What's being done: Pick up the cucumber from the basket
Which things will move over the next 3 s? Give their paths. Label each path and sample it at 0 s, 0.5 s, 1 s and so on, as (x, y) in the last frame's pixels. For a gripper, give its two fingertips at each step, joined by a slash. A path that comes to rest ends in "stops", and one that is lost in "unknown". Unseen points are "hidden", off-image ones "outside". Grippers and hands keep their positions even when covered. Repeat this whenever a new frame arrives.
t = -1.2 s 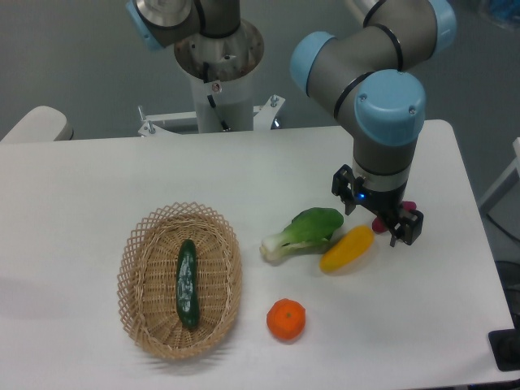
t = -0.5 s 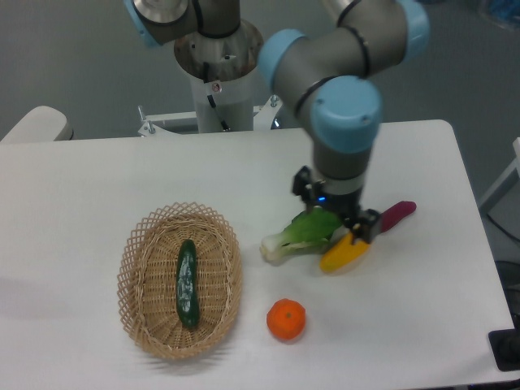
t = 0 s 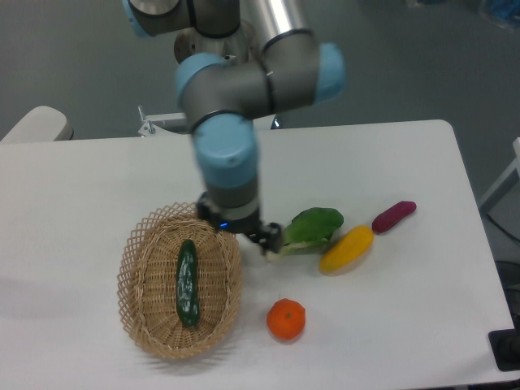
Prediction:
dark green cucumber: (188, 284) (188, 284) (188, 284) (188, 284) (185, 286) (189, 292) (257, 294)
gripper: (257, 249)/(213, 230) (211, 263)/(168, 253) (206, 273)/(164, 264) (207, 276)/(166, 267) (197, 276)/(176, 271) (197, 285)/(181, 281) (268, 292)/(250, 286)

